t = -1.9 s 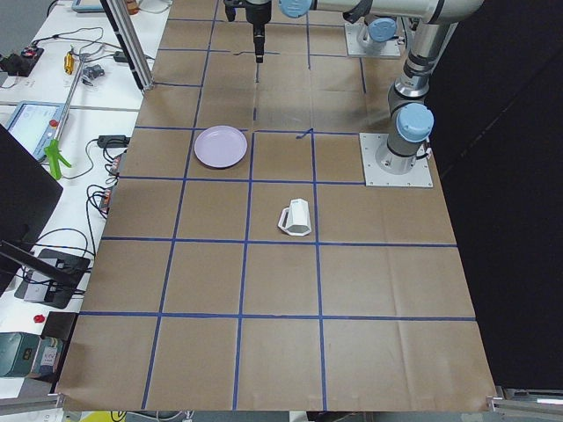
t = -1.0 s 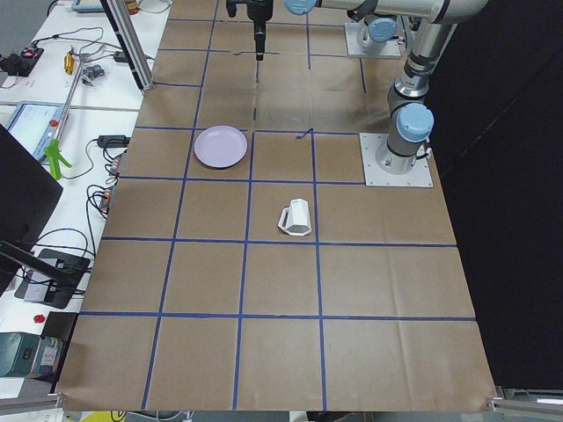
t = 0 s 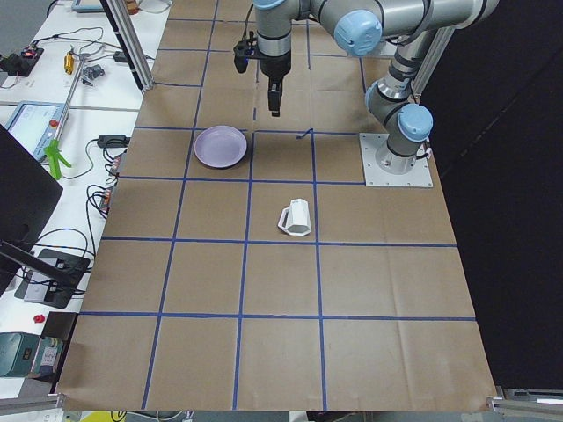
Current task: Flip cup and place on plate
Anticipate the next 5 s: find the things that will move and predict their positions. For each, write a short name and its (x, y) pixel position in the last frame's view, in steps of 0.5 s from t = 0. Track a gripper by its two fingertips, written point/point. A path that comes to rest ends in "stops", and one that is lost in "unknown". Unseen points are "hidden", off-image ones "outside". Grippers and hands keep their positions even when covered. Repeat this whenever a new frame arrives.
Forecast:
robot's left gripper: (276, 115)/(279, 93) (288, 184)/(295, 157) (299, 216)/(306, 187) (300, 229)/(304, 198) (302, 233)/(304, 204) (304, 232)/(306, 207) (302, 231)/(305, 209) (302, 231)/(306, 211) (302, 228)/(306, 209) (300, 223)/(304, 207) (300, 216)/(302, 210)

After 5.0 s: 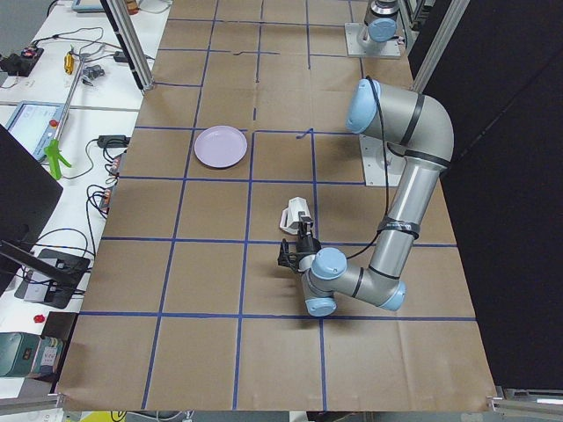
white faceted mug: (296, 215) (293, 210) (290, 185) (275, 160) (252, 136) (229, 112) (214, 103) (209, 113) (211, 125) (215, 138) (216, 138)
robot's left gripper: (301, 215)/(302, 210) (299, 209)/(299, 208) (295, 183)/(295, 182) (284, 145)/(284, 144) (257, 113)/(256, 112) (233, 96)/(233, 95) (216, 85)/(216, 84) (214, 97)/(215, 96) (217, 118)/(217, 117) (221, 127)/(221, 127) (217, 128)/(219, 121)

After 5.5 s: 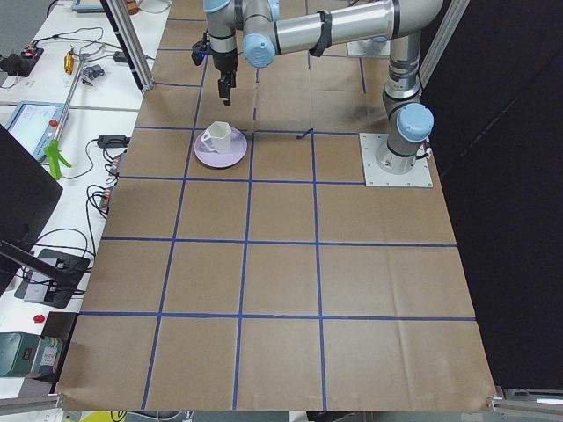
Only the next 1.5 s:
robot's left gripper: (228, 106)/(233, 90) (251, 78)/(253, 62) (262, 67)/(263, 51) (264, 64)/(265, 48)

